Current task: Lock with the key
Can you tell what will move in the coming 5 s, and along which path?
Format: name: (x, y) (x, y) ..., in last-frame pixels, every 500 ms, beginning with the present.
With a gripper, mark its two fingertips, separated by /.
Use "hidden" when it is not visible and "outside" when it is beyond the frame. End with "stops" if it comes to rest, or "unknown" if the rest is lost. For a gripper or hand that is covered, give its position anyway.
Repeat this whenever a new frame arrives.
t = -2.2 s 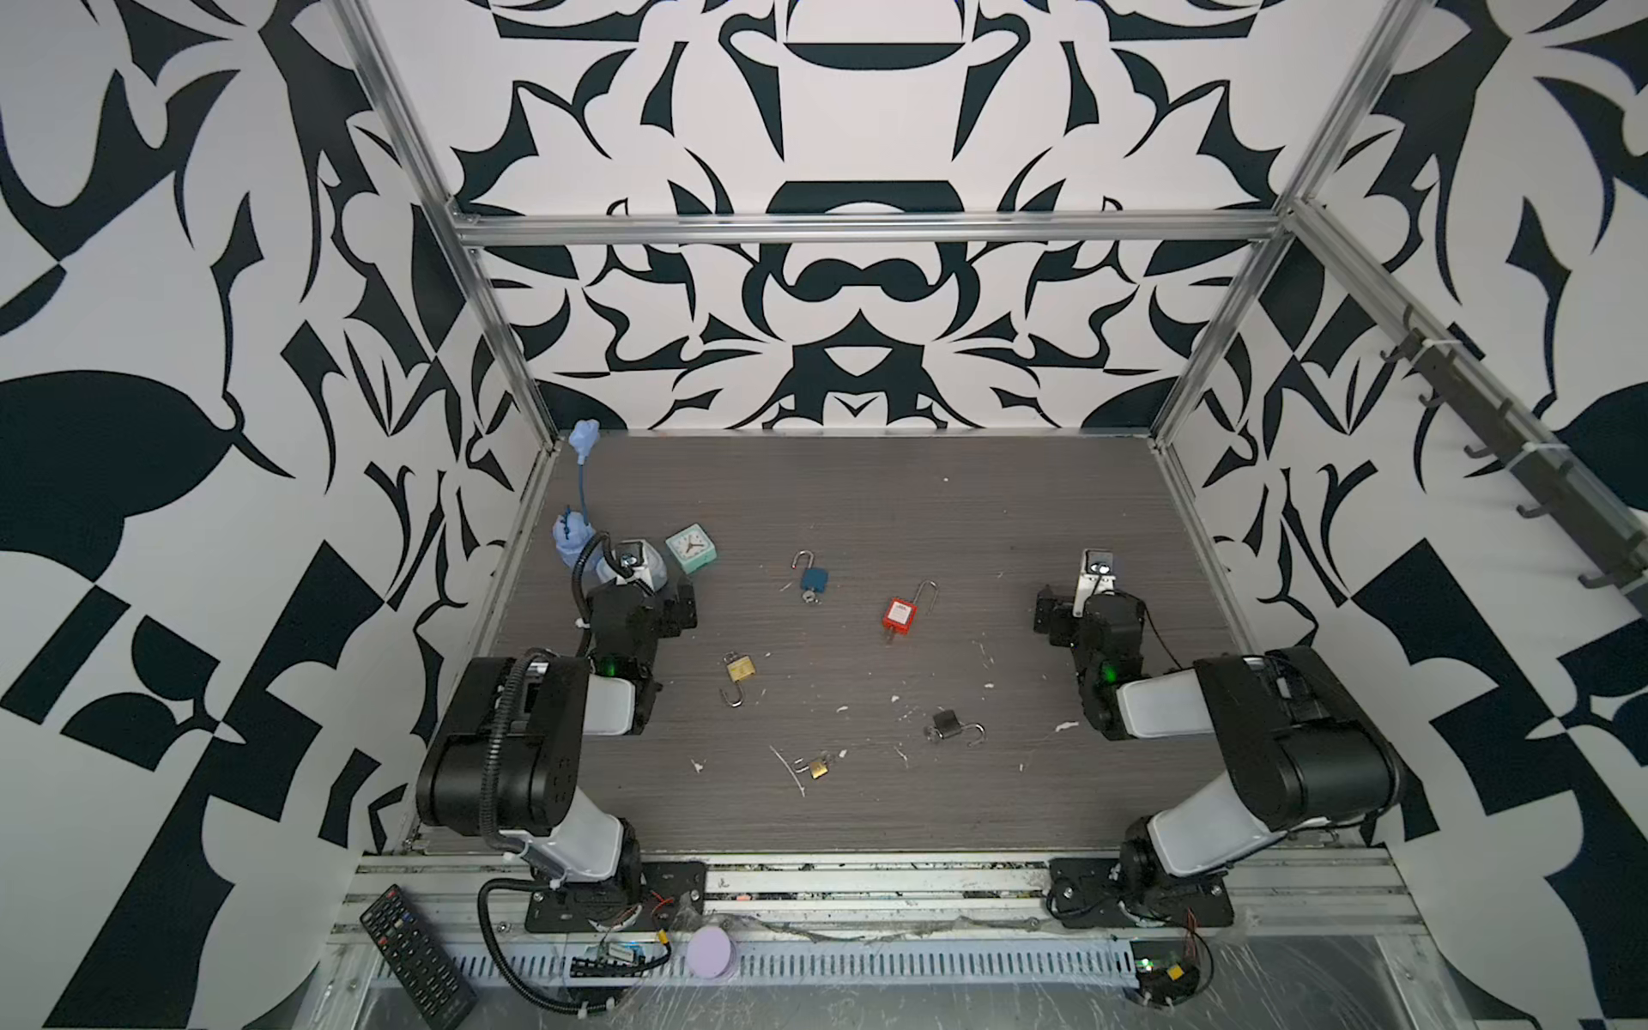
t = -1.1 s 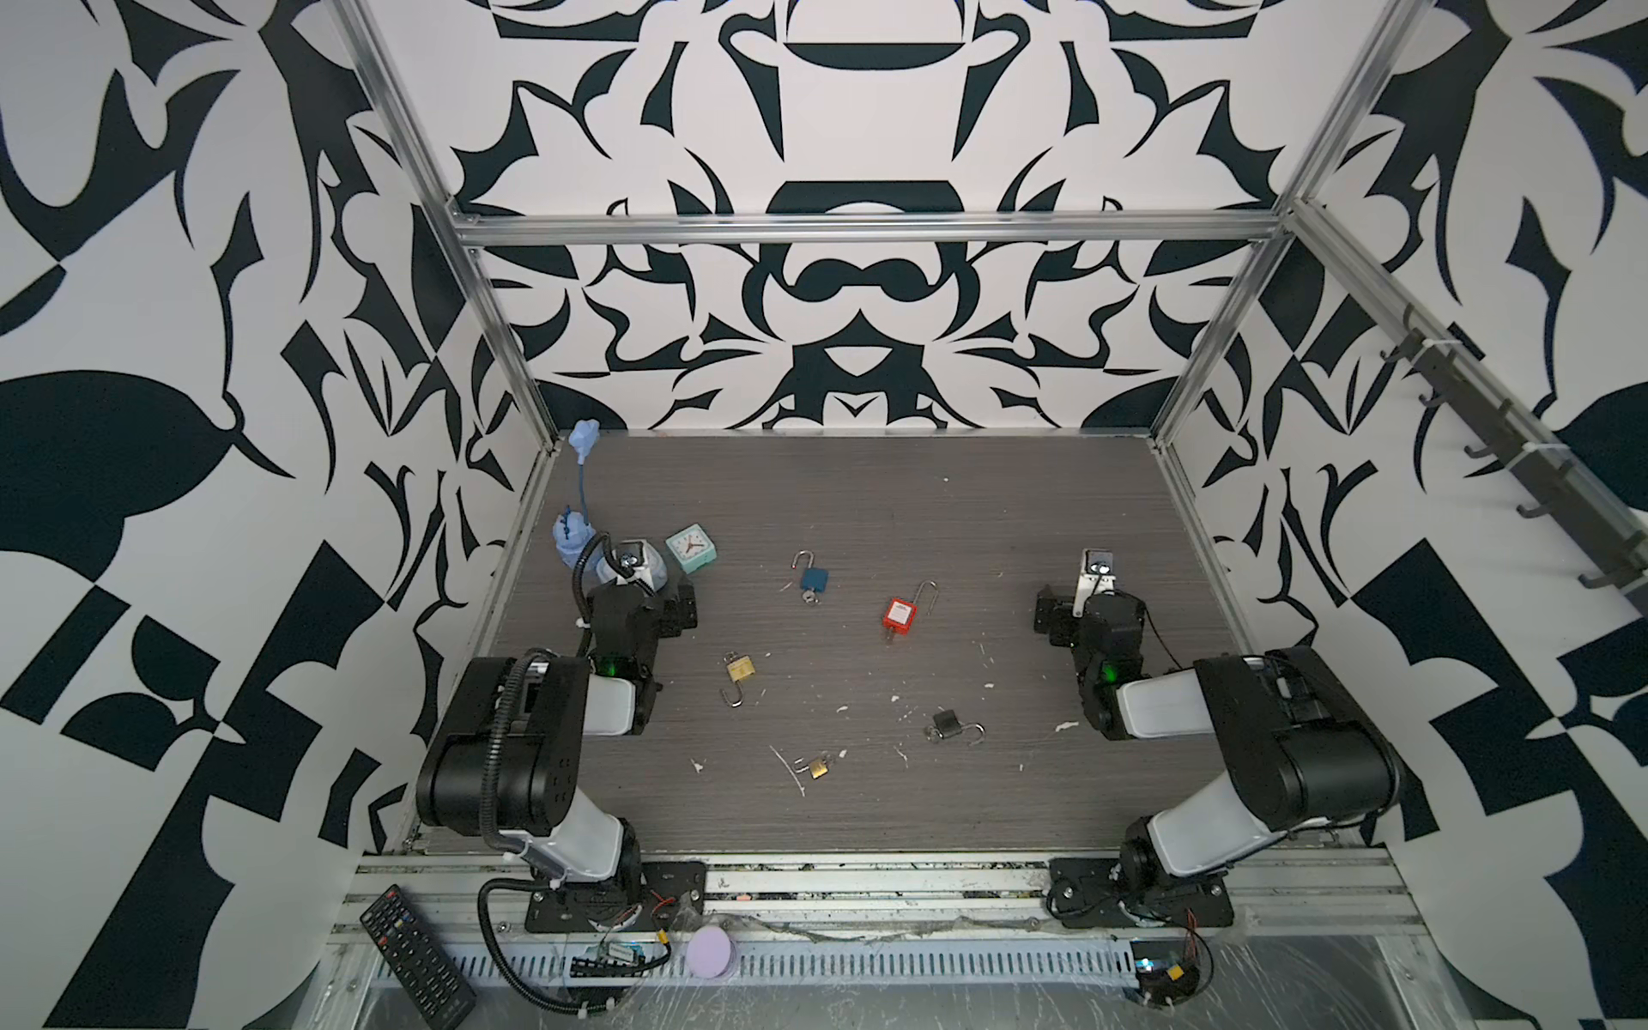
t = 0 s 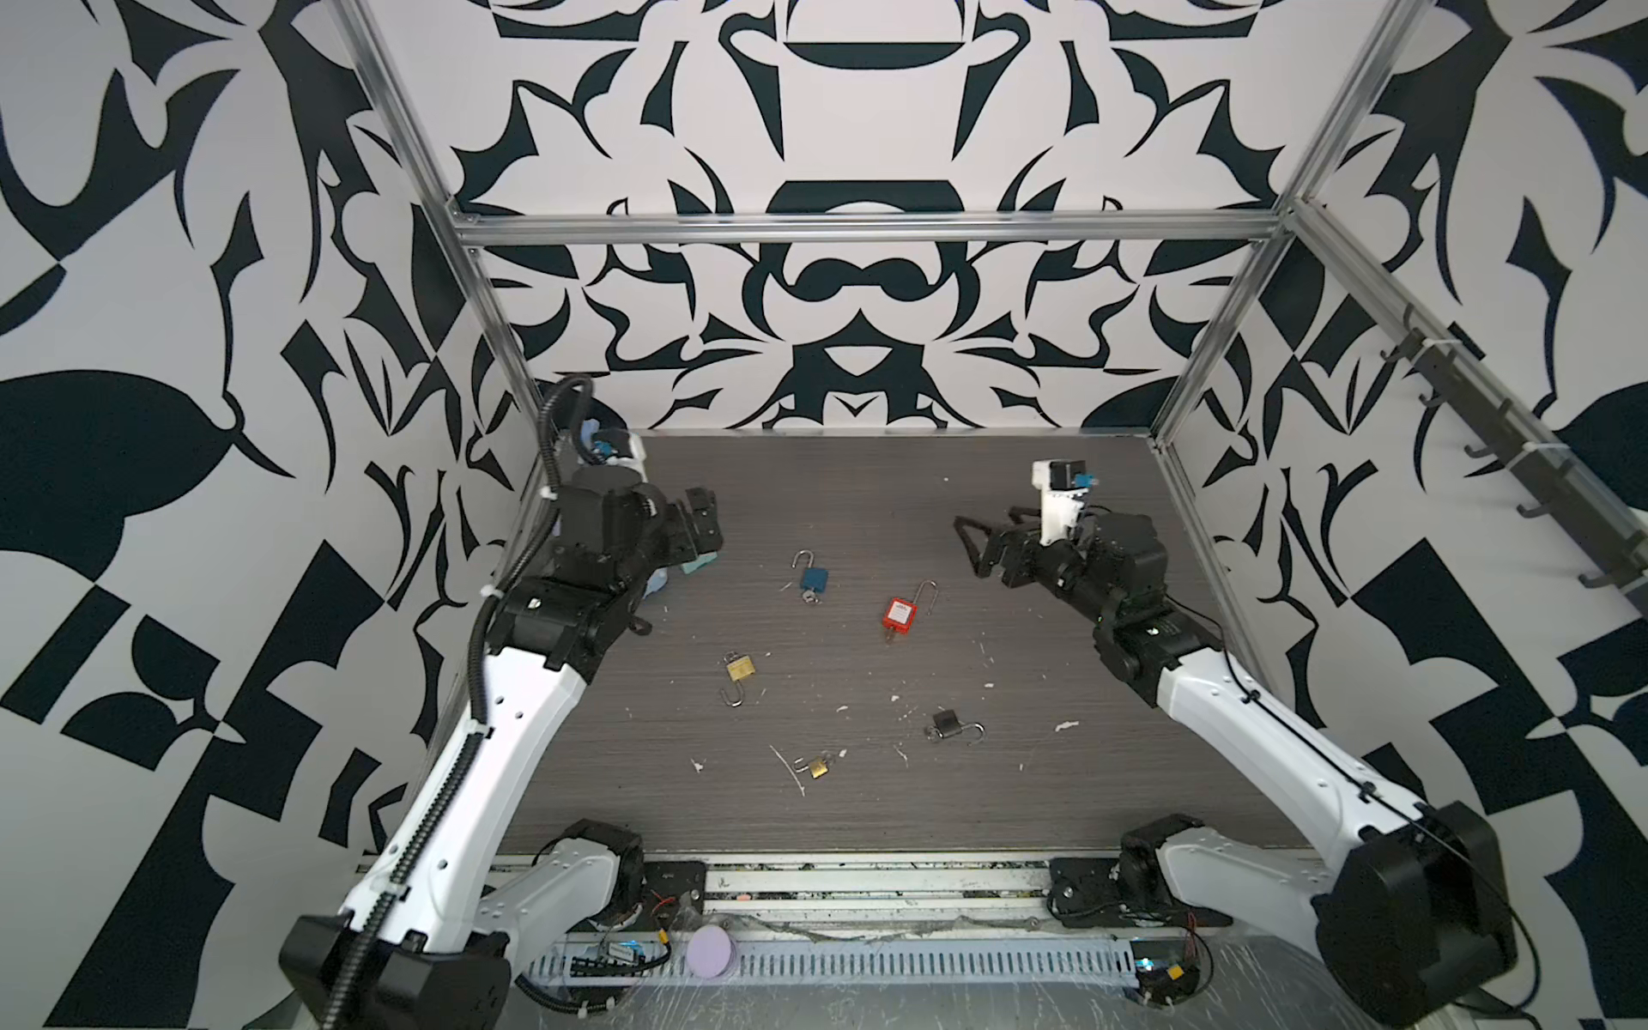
blue padlock: (811, 577) hidden hidden hidden hidden hidden hidden hidden hidden hidden (834, 613)
robot's left gripper: (635, 514)/(708, 497) (754, 577)/(820, 587) (787, 585)/(839, 588) (795, 576)/(840, 577) (794, 579)/(836, 581) (797, 579)/(833, 580) (799, 575)/(830, 578) (801, 576)/(828, 580) (803, 577)/(824, 580) (803, 565)/(825, 572) (831, 586)/(841, 610)
robot's right gripper: (961, 519)/(1012, 510) (880, 627)/(911, 568) (877, 641)/(904, 582) (866, 645)/(892, 590) (864, 650)/(890, 595) (864, 649)/(890, 594) (865, 648)/(891, 594) (865, 648)/(892, 593) (865, 648)/(892, 593) (911, 522)/(961, 498) (937, 491)/(986, 486)

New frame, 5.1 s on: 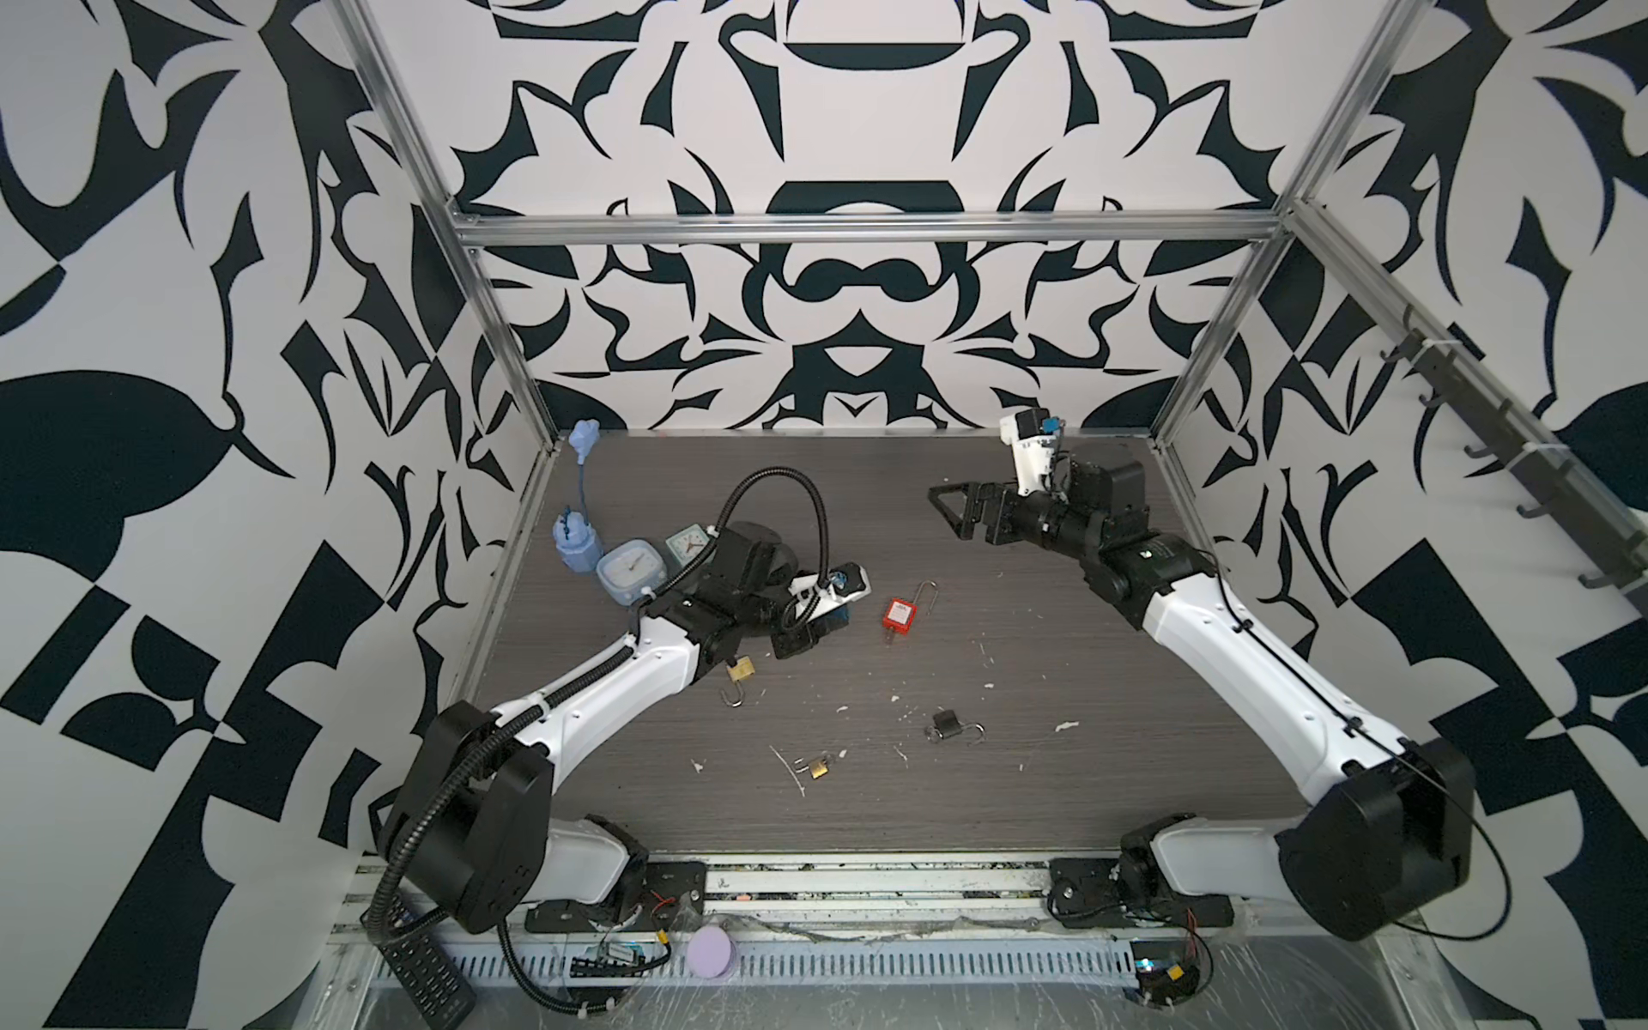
blue padlock: (834, 613) (844, 597) (842, 592) (842, 595) (845, 599) (848, 603) (852, 605) (854, 605) (855, 604) (850, 592) (851, 584)
robot's right gripper: (932, 492)/(980, 487) (877, 528)/(913, 528) (870, 564)/(905, 557) (876, 562)/(909, 554) (891, 546)/(924, 535) (880, 579)/(900, 569) (879, 582)/(892, 574) (880, 589)/(888, 584) (882, 588)/(884, 587) (876, 578)/(878, 577) (874, 573)/(876, 573)

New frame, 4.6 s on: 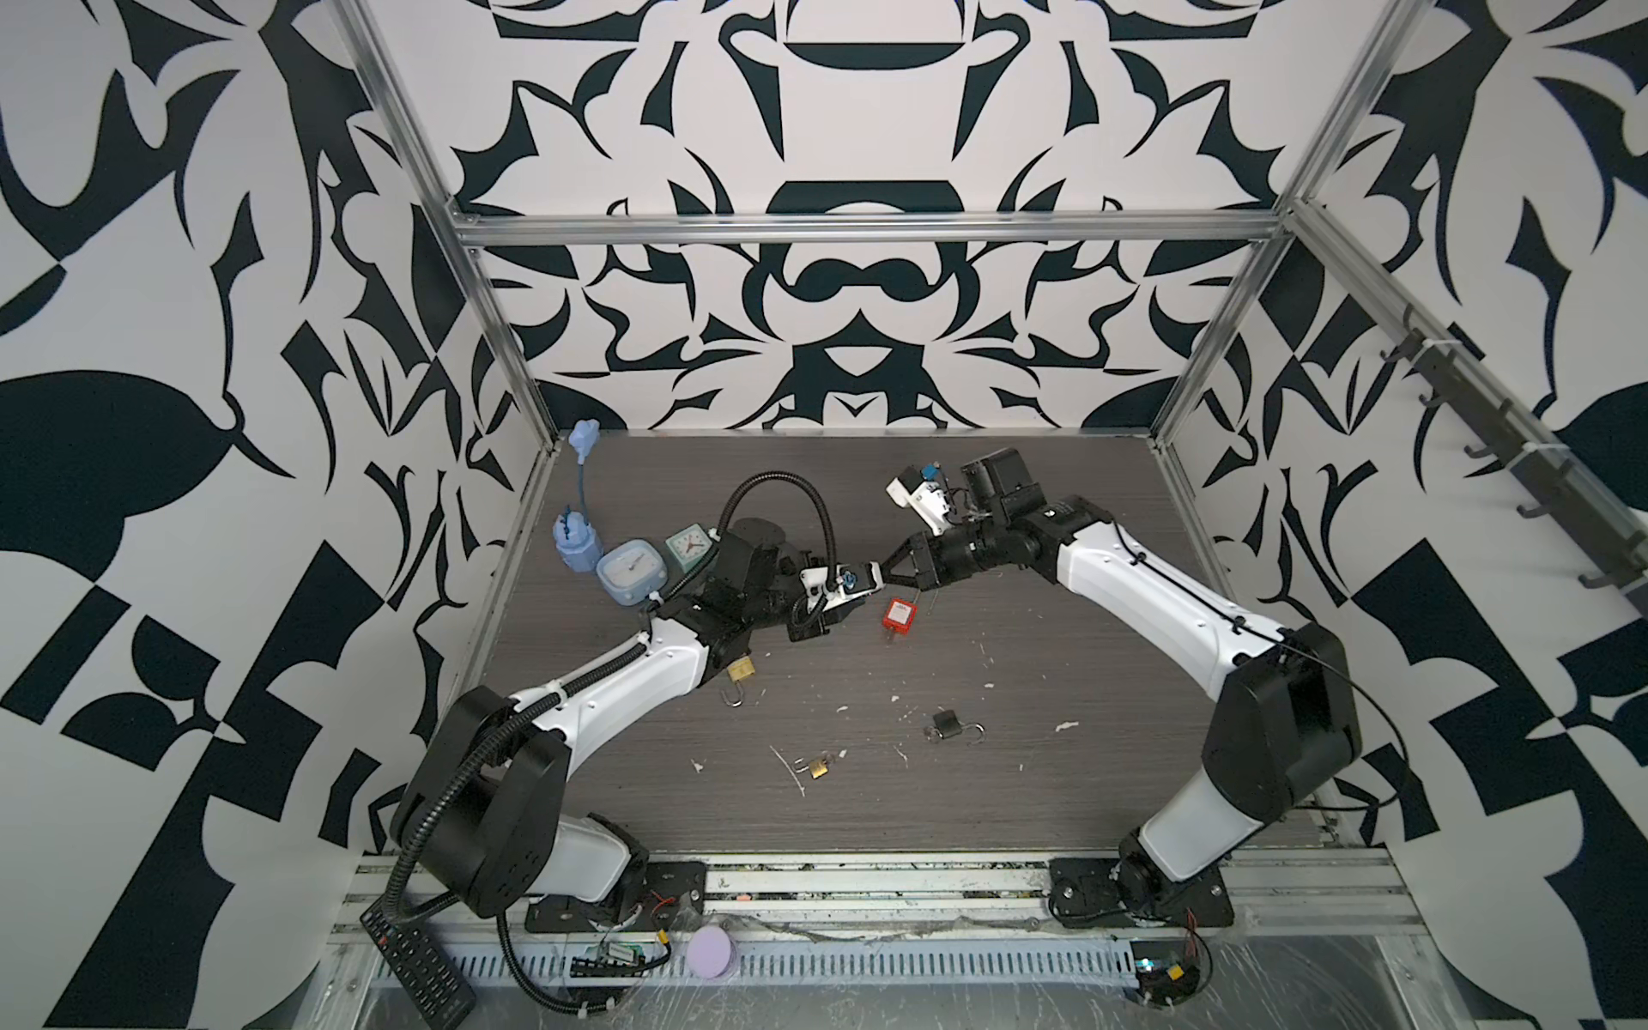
blue padlock: (850, 590) (852, 583) (852, 578) (852, 575) (852, 573) (851, 572) (850, 572) (850, 572) (845, 587) (832, 620) (829, 622)
robot's left gripper: (856, 573)/(862, 599) (854, 569)/(862, 595) (852, 566)/(862, 590) (853, 568)/(864, 592) (850, 567)/(861, 590) (848, 562)/(860, 584) (848, 563)/(859, 585) (847, 563)/(859, 585) (844, 577)/(854, 600) (822, 617)/(833, 639) (823, 619)/(833, 640)
robot's right gripper: (876, 576)/(878, 576) (873, 572)/(875, 572) (868, 568)/(871, 568) (867, 569)/(869, 569) (863, 569)/(865, 569) (859, 565)/(861, 565) (858, 567)/(859, 567) (856, 569)/(858, 568) (854, 578)/(856, 577) (839, 616)/(840, 616) (842, 614)/(843, 614)

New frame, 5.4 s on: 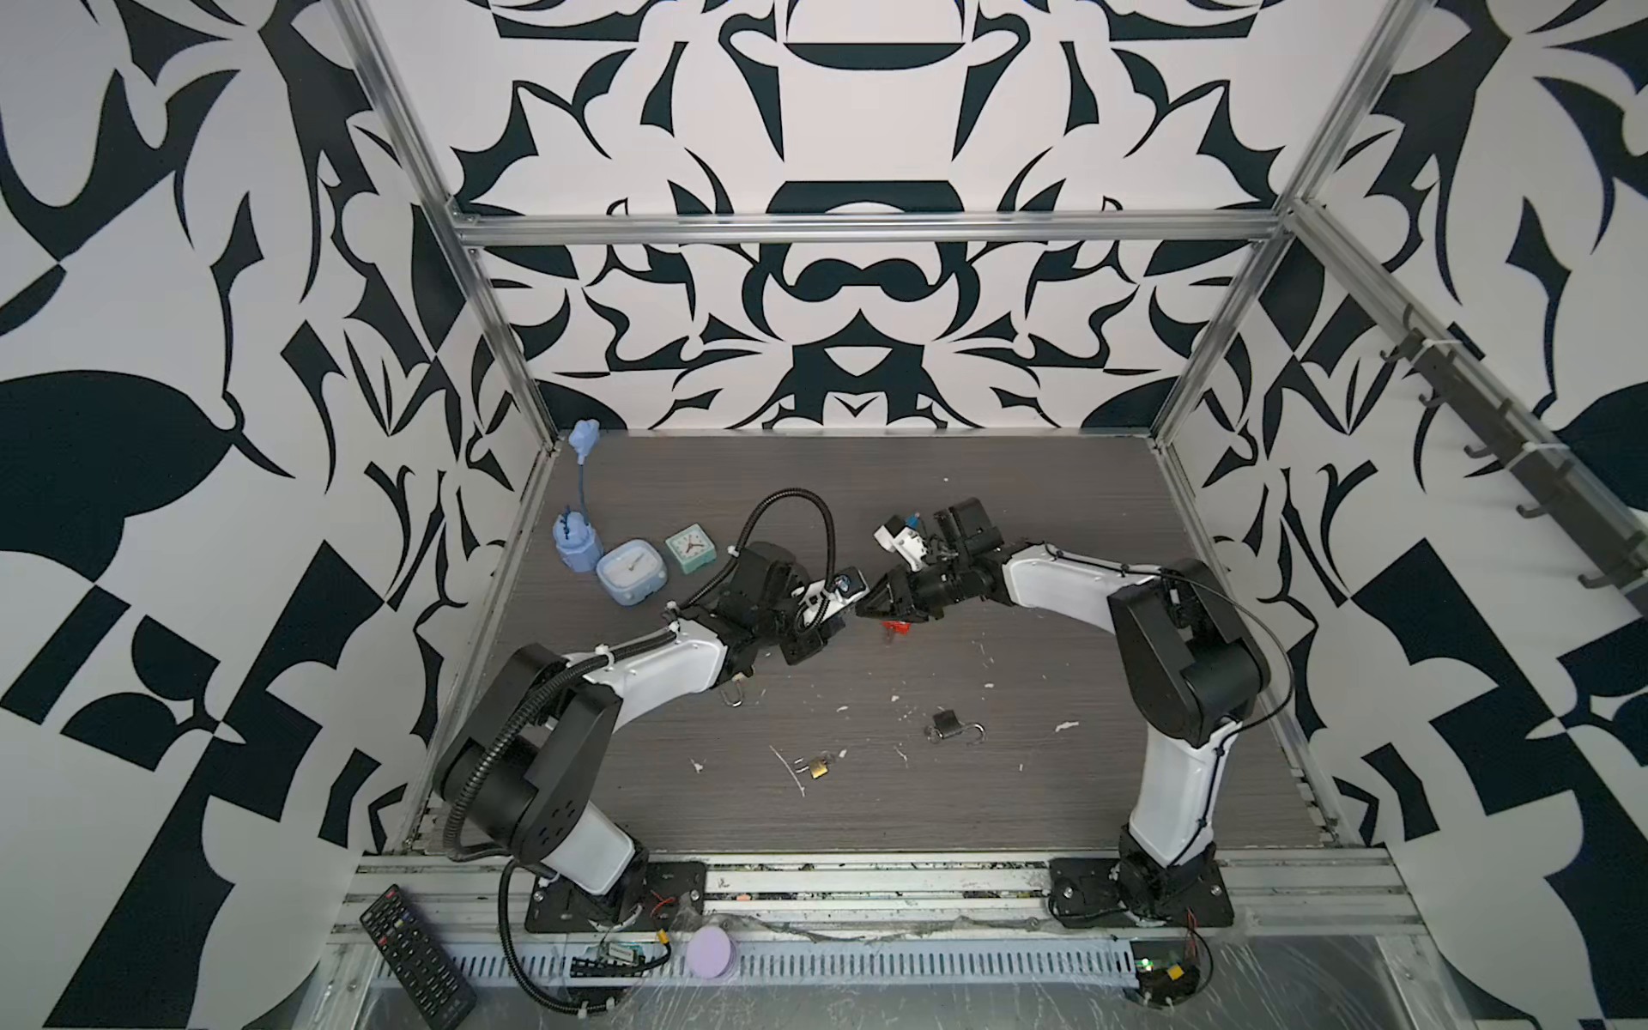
robot's left gripper: (831, 603)/(841, 625) (834, 609)/(841, 631) (828, 608)/(833, 630) (826, 601)/(835, 633) (814, 616)/(823, 649) (821, 608)/(829, 639) (819, 616)/(825, 640) (815, 623)/(821, 644) (837, 577)/(844, 603) (853, 573)/(857, 601) (854, 574)/(859, 602)
robot's right gripper: (858, 609)/(867, 611) (887, 582)/(900, 585) (906, 583)/(920, 587) (908, 581)/(923, 585) (909, 580)/(924, 584) (910, 579)/(925, 583) (909, 579)/(924, 583) (910, 578)/(925, 582) (911, 530)/(926, 533) (880, 589)/(898, 584) (880, 592)/(891, 589)

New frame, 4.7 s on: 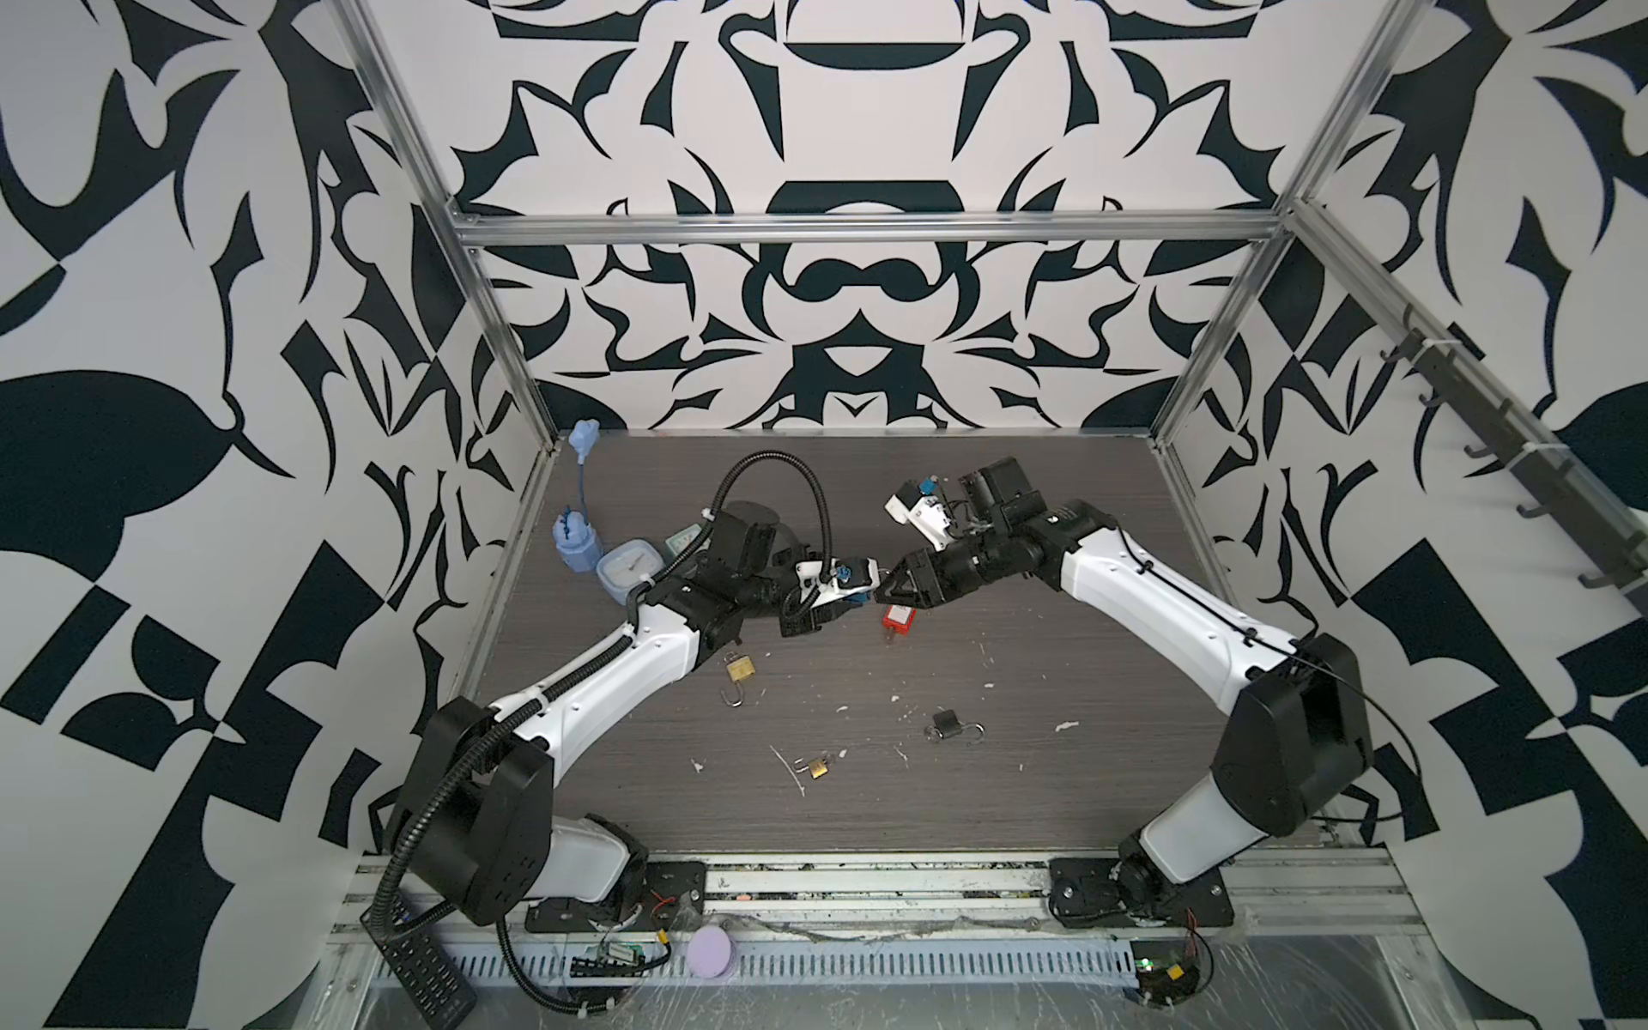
blue padlock: (850, 600) (852, 598) (850, 592) (849, 593) (848, 594) (846, 595) (842, 593) (840, 590) (837, 590) (844, 581) (853, 560)
robot's right gripper: (878, 595)/(893, 590) (881, 589)/(890, 587) (879, 576)/(881, 575) (874, 576)/(876, 576) (868, 581)/(870, 581) (865, 584)/(868, 584) (859, 583)/(861, 583) (855, 579)/(857, 579) (846, 584)/(847, 583) (849, 576)/(851, 576) (884, 532)/(904, 530)

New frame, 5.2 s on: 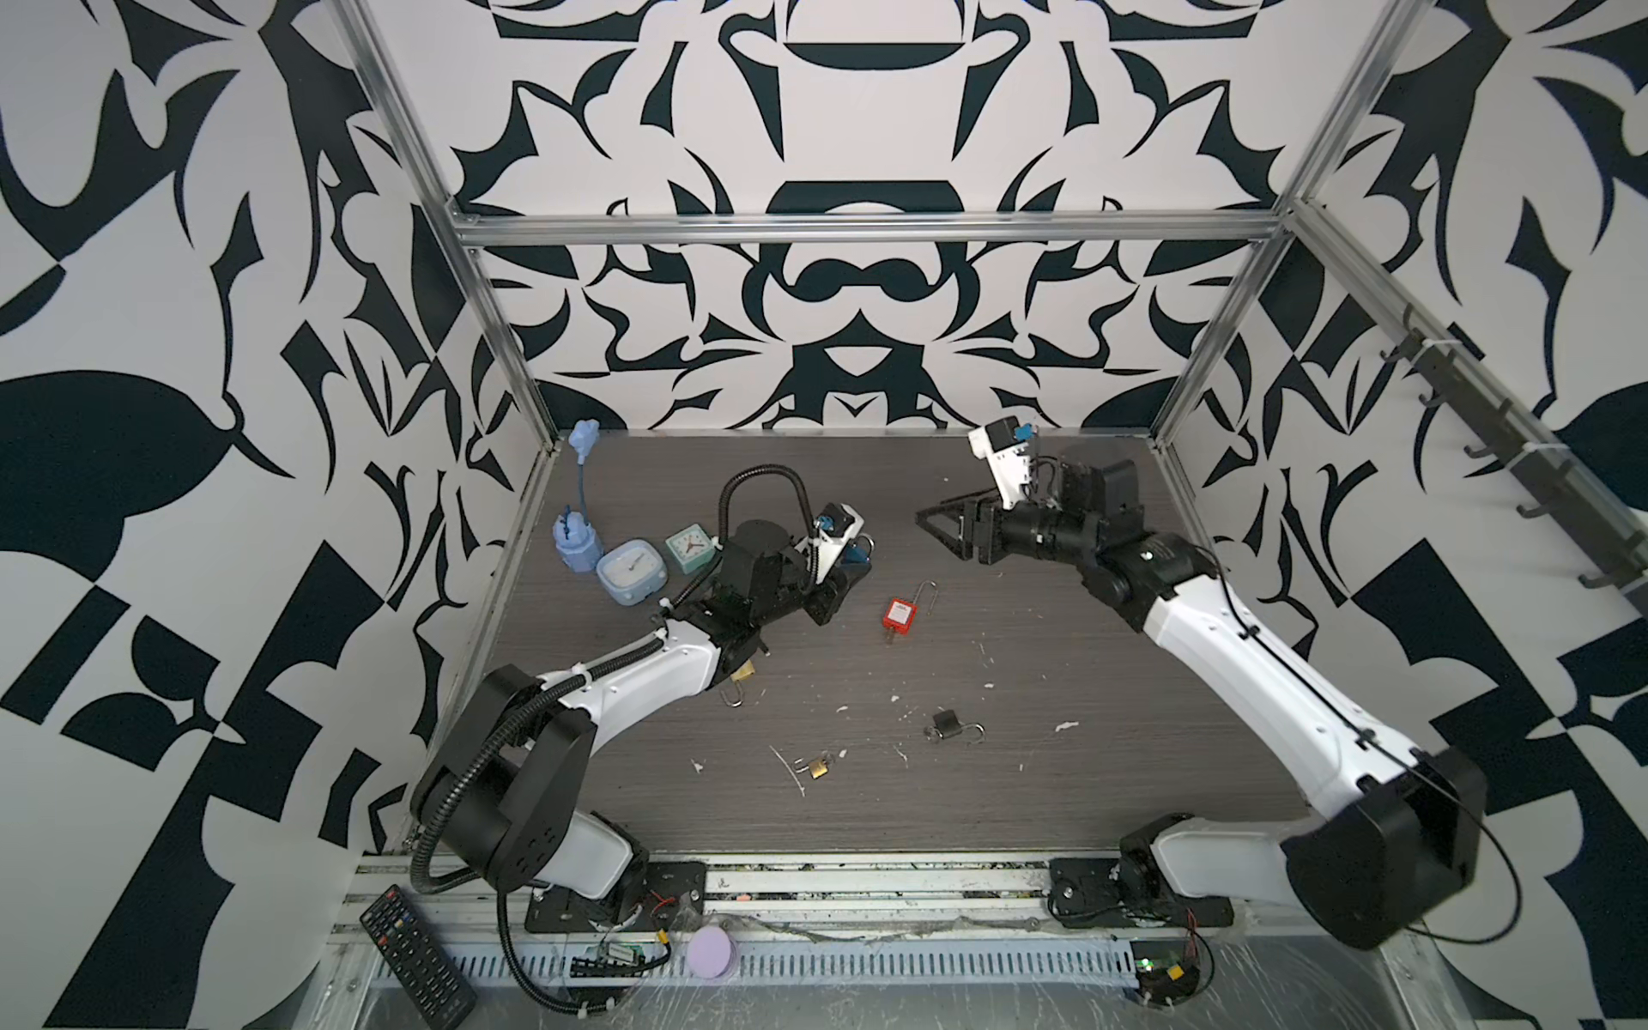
blue padlock: (857, 548) (851, 529) (846, 521) (845, 525) (844, 526) (840, 528) (819, 519) (778, 479) hidden hidden hidden
small silver key: hidden hidden (862, 539) (860, 543) (860, 544) (858, 550) (861, 572) (867, 603) stops
robot's left gripper: (849, 549)/(866, 566) (840, 522)/(854, 512) (842, 529)/(853, 514) (842, 531)/(853, 516) (842, 532)/(852, 517) (839, 534)/(850, 519) (793, 510)/(802, 493) (779, 510)/(796, 497) (781, 611)/(804, 609) (778, 605)/(799, 605) (775, 597)/(797, 596)
robot's right gripper: (916, 516)/(939, 507) (912, 558)/(931, 548) (877, 554)/(892, 546) (864, 551)/(875, 546) (861, 547)/(864, 546) (860, 548)/(861, 547) (872, 592)/(873, 591) (878, 606)/(878, 605) stops

